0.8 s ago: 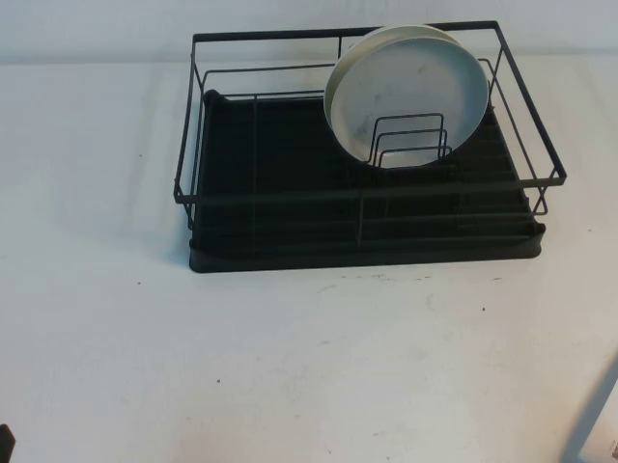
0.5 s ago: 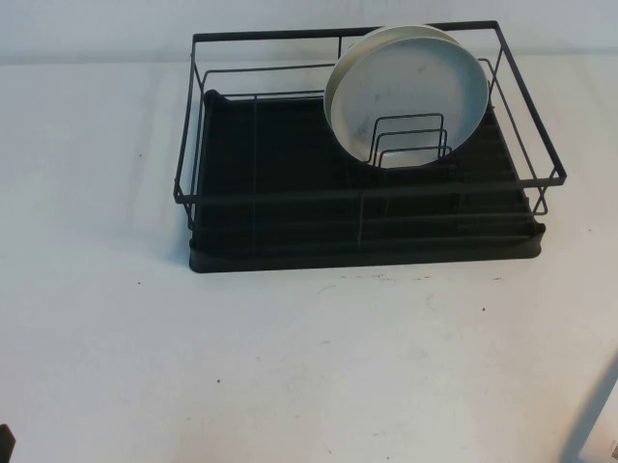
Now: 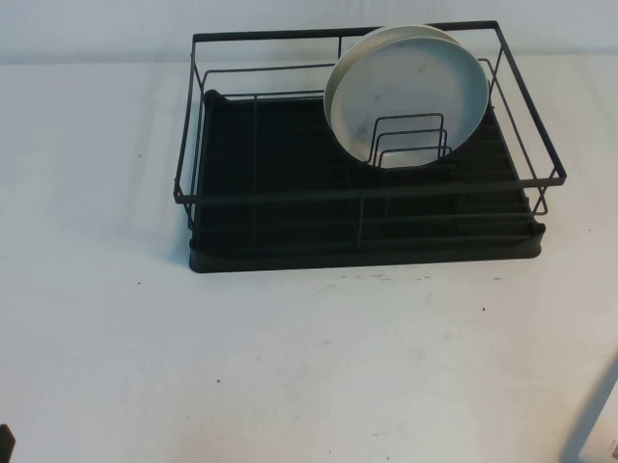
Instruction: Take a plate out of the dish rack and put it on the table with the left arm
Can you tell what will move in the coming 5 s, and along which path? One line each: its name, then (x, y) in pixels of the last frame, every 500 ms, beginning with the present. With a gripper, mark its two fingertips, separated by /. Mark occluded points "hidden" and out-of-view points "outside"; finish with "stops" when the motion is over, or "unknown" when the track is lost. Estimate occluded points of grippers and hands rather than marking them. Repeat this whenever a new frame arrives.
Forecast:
robot's left gripper: (0, 443)/(0, 443) outside outside (38, 397)/(38, 397) (113, 321)/(113, 321) (186, 185)/(186, 185) (290, 101)/(295, 106) (329, 93)/(352, 119) (349, 69)/(373, 94) (361, 59)/(384, 84) (350, 53)/(373, 77)

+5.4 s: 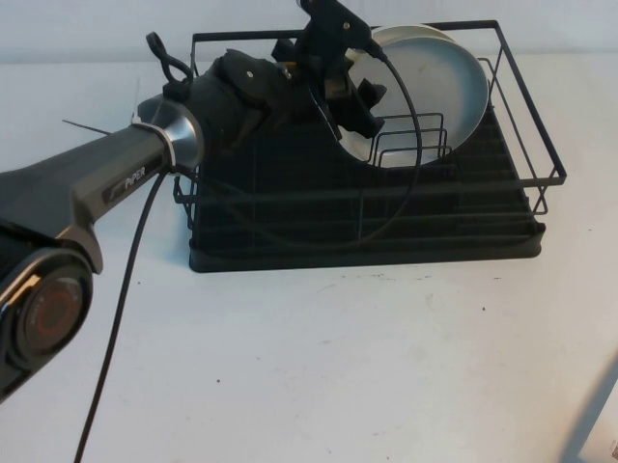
gray-blue plate: (409, 103) (416, 99) (398, 0) (432, 165) (391, 345) (372, 370) stops
robot's left gripper: (355, 72)/(379, 93) (364, 71)/(369, 75) outside (353, 126)/(357, 128) (321, 342)/(325, 344) (307, 332)/(312, 335) (261, 286)/(288, 305) (213, 268)/(213, 268) (136, 397)/(136, 397) (83, 435)/(84, 436) (5, 441)/(5, 441)

